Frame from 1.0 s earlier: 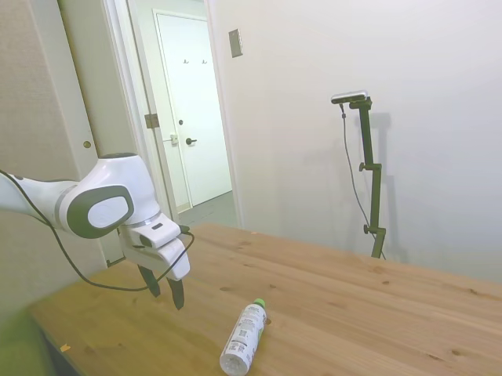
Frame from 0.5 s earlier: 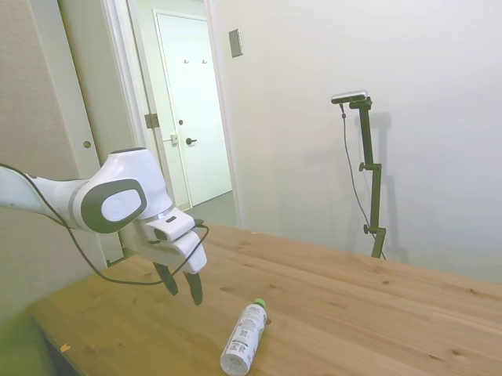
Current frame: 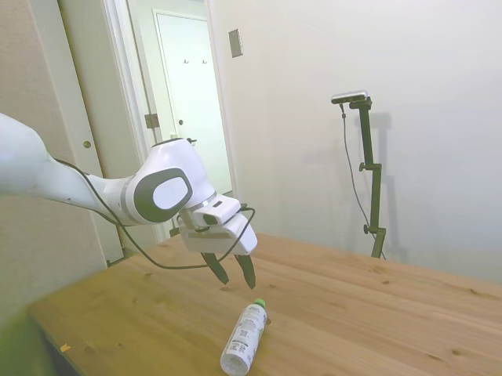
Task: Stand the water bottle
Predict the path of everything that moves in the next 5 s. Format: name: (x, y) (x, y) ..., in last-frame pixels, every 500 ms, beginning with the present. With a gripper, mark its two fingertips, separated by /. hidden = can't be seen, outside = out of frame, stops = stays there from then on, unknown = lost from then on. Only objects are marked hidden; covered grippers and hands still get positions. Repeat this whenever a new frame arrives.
white bottle with green cap: (244, 338) (244, 338) (244, 338) (244, 338) (244, 338) (234, 339) (254, 312) (273, 285) (293, 258) (308, 238) (312, 245)
gripper: (252, 283)/(228, 280) (262, 289)/(237, 287) (270, 300)/(244, 298) (274, 309)/(249, 307) (274, 311)/(252, 309) (267, 314)/(258, 313) (277, 281)/(271, 278) (285, 239)/(281, 236) (300, 227)/(297, 224) (311, 212)/(310, 208) (315, 220)/(314, 217)

